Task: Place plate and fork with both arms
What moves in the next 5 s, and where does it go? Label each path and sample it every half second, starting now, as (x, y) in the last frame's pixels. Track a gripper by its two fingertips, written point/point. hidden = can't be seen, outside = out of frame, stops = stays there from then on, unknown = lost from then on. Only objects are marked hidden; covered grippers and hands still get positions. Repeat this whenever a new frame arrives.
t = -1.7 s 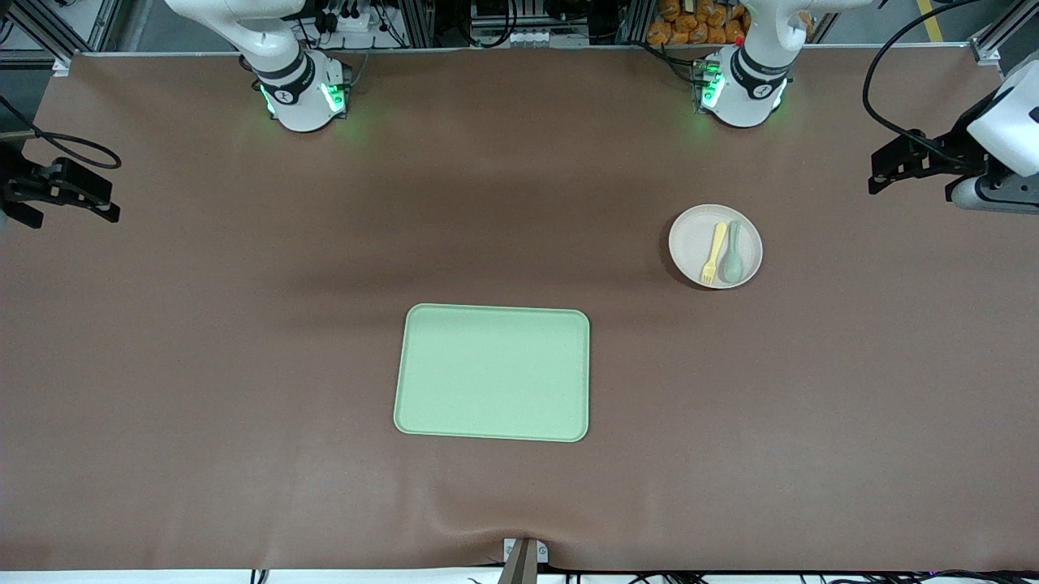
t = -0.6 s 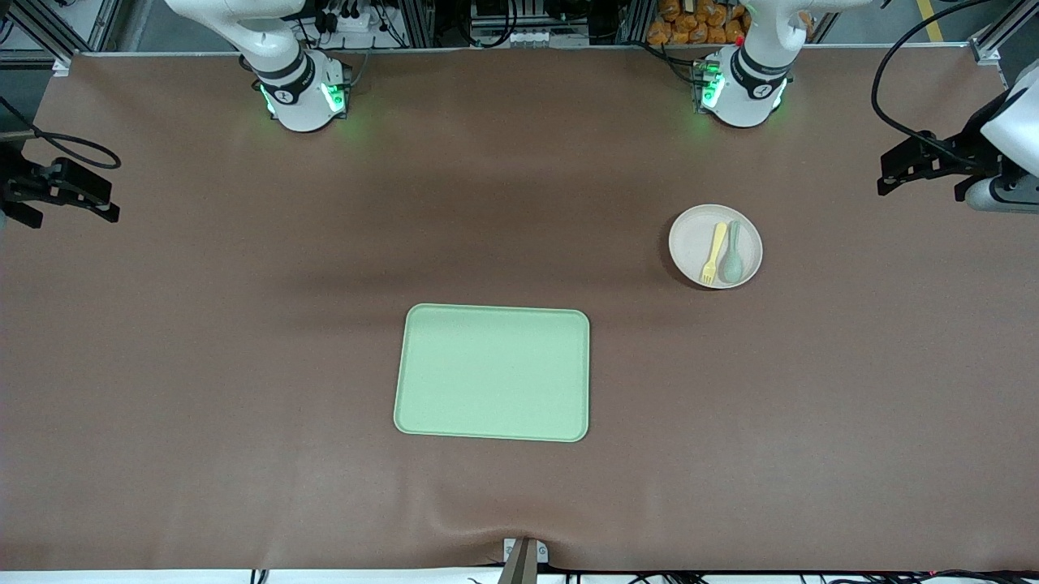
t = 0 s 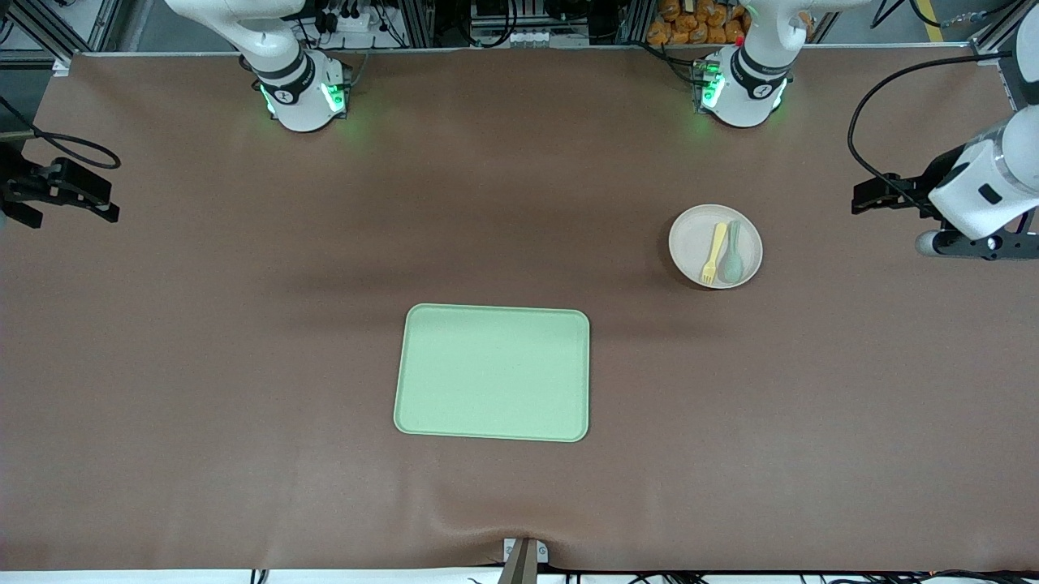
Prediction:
robot's left gripper: (855, 209)/(917, 212) (829, 246)/(883, 247) (802, 260)/(851, 260) (790, 259)/(832, 262) (764, 255)/(805, 259) (754, 248)/(792, 252) (747, 249)/(785, 253) (743, 250)/(782, 255) (743, 250)/(773, 254) (753, 251)/(760, 252) (756, 255)/(760, 256)

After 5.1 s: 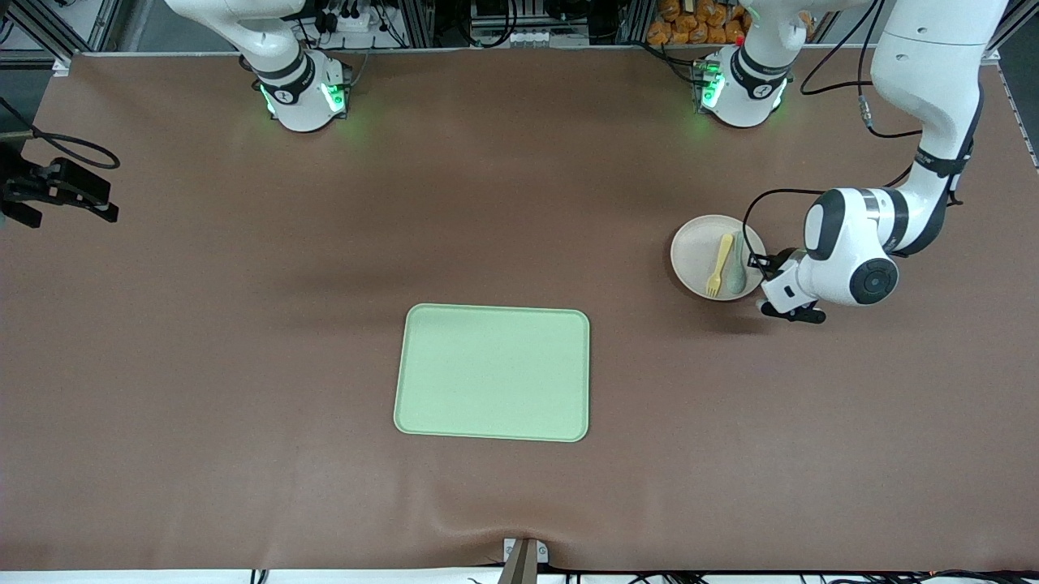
round beige plate: (718, 258) (697, 282) (677, 307) (644, 333) (591, 358) (558, 376) (545, 381) (537, 378) (532, 373) stops
yellow fork: (719, 264) (693, 290) (668, 316) (631, 342) (579, 367) (547, 385) (534, 390) (526, 387) (521, 381) (523, 385) (524, 389)
grey-green spoon: (737, 264) (719, 287) (700, 310) (668, 334) (616, 357) (583, 373) (570, 378) (561, 377) (555, 373) (549, 366) (544, 359)
robot's left gripper: (757, 262)/(761, 262) (767, 280)/(769, 281) (746, 298)/(748, 298) (687, 328)/(689, 328) (631, 348)/(633, 348) (601, 365)/(603, 365) (589, 370)/(591, 370) (578, 367)/(580, 367) (572, 363)/(575, 363) (562, 367)/(583, 367) (555, 376)/(596, 377)

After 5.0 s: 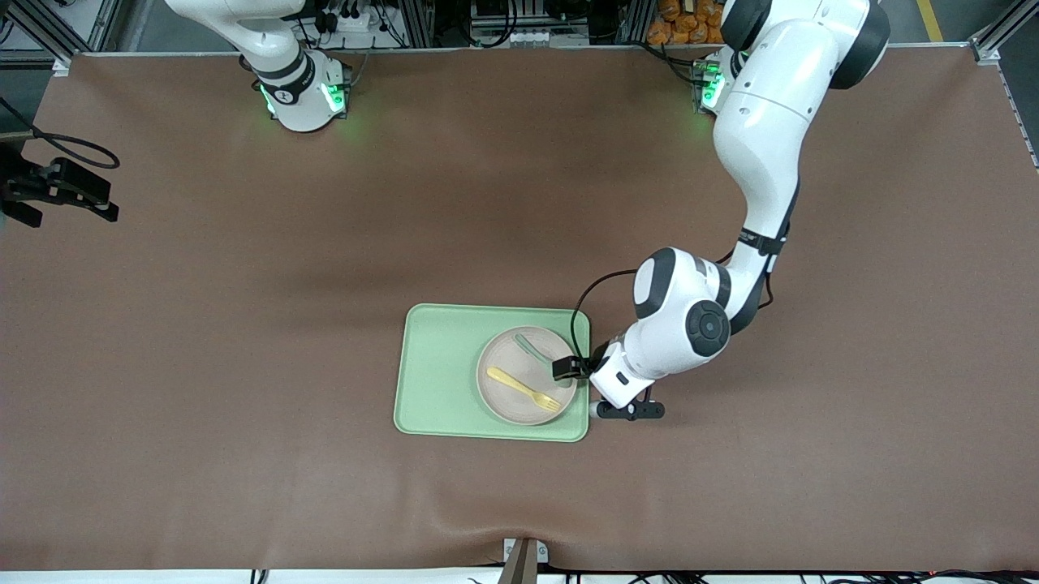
robot's left gripper: (555, 375)/(596, 377) (597, 372)/(641, 371) (707, 349)/(755, 344) (780, 323)/(829, 314) (831, 280)/(887, 271) (843, 230)/(906, 227) (864, 223)/(932, 221) (864, 232)/(932, 229) (866, 232)/(934, 230) (874, 235)/(941, 231) (898, 273)/(963, 266)
robot's right gripper: (42, 220)/(114, 215) (45, 221)/(116, 215) (81, 214)/(149, 205) (150, 216)/(212, 199) (227, 253)/(287, 227) (296, 270)/(353, 240) (343, 298)/(398, 263) (418, 337)/(467, 299) (461, 371)/(504, 335) (474, 392)/(510, 358) (478, 401)/(510, 369)

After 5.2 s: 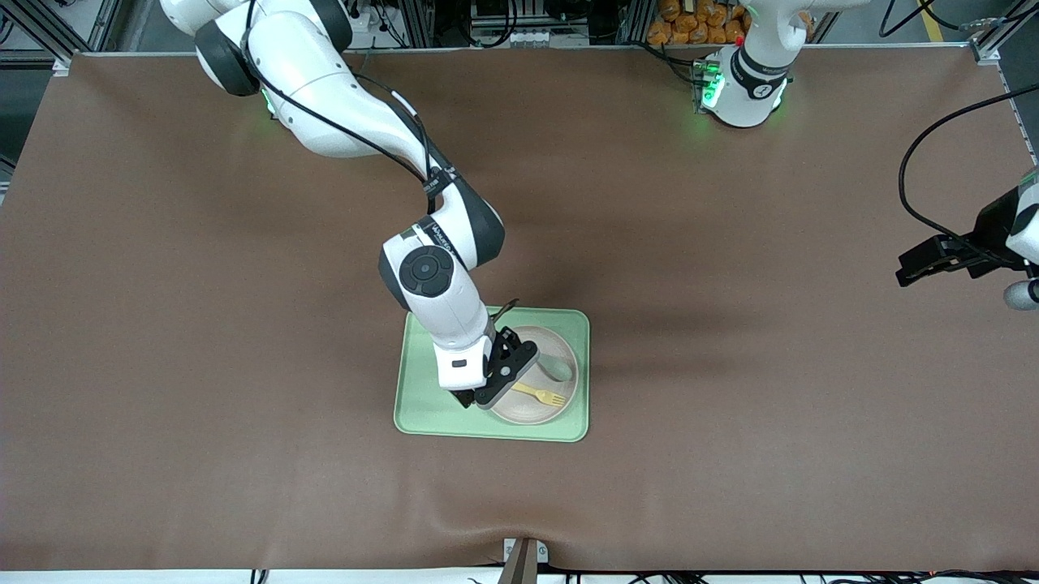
robot's right gripper: (480, 402)/(511, 371) (486, 403)/(514, 374) (496, 400)/(517, 377) (498, 399)/(519, 376) (500, 398)/(518, 377) (500, 398)/(518, 378) (501, 400)/(519, 380) (501, 400)/(518, 382) (509, 394)/(513, 390) stops

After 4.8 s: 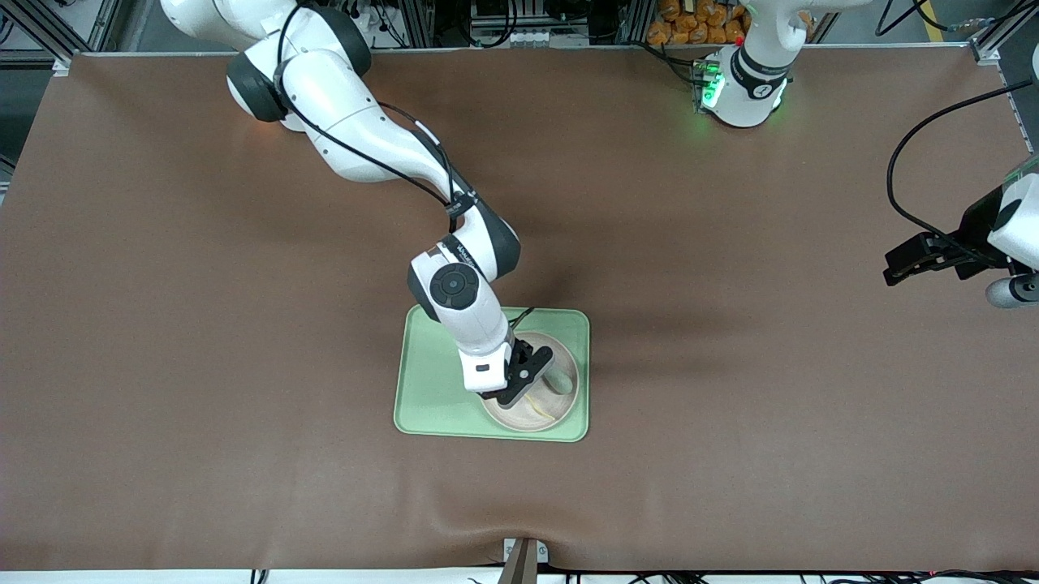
yellow fork: (519, 394) (507, 391) (488, 387) (469, 383) (455, 380) stops
robot's left gripper: (889, 280)/(955, 274) (889, 280)/(955, 274) (890, 280)/(955, 274) (890, 280)/(955, 274) (890, 280)/(955, 274) (890, 280)/(955, 274) (891, 280)/(956, 274) (889, 280)/(954, 274) (871, 251)/(937, 248) (875, 199)/(944, 197) (883, 162)/(954, 160)
robot's right gripper: (513, 391)/(516, 388) (498, 388)/(502, 385) (460, 380)/(464, 377) (457, 370)/(461, 369) (440, 369)/(461, 362) (428, 372)/(468, 356) (418, 354)/(459, 335) (326, 356)/(371, 340) (158, 338)/(209, 331) (87, 287)/(144, 280) (68, 229)/(129, 221)

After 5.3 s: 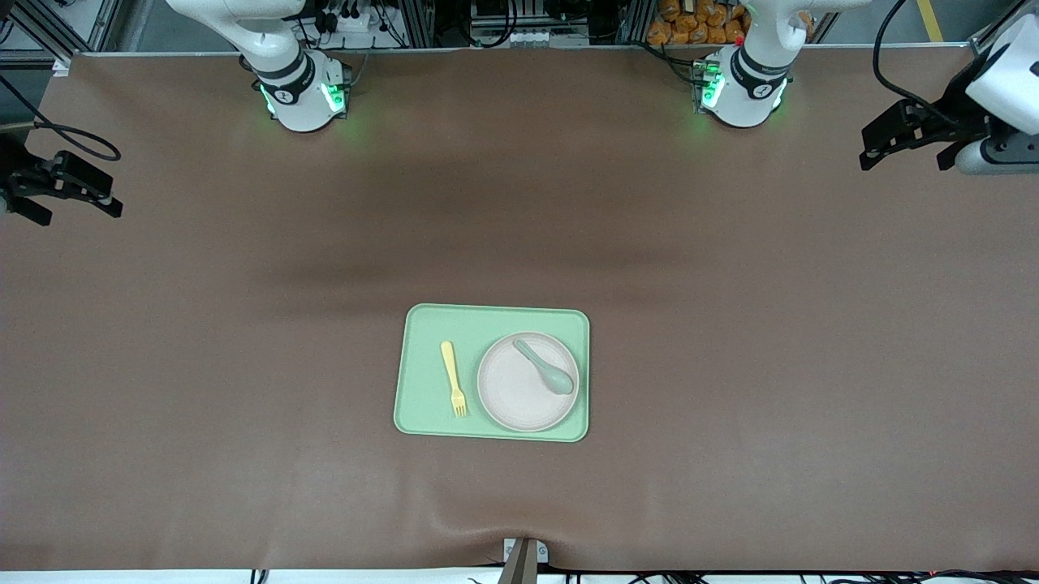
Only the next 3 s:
robot's left gripper: (864, 165)/(935, 164) (871, 192)/(940, 190) (861, 187)/(932, 189) stops

